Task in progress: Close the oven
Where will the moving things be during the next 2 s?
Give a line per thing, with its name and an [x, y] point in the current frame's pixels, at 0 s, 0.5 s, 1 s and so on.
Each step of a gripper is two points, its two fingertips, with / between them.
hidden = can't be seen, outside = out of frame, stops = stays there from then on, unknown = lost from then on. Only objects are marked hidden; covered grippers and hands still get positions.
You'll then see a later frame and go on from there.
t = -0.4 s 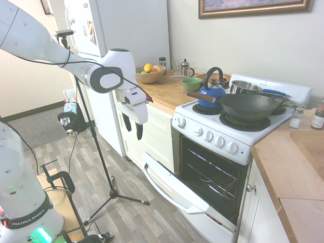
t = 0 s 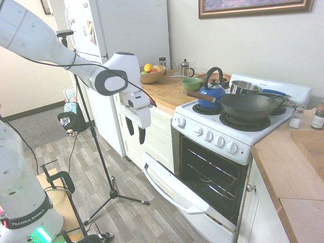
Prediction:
white oven door: [188, 197] [188, 197] [188, 197] [195, 192] [201, 186]
robot gripper: [132, 135]/[141, 144] [144, 172]/[154, 183] [158, 182]/[169, 194] [160, 166]/[171, 176] [163, 150]/[173, 157]

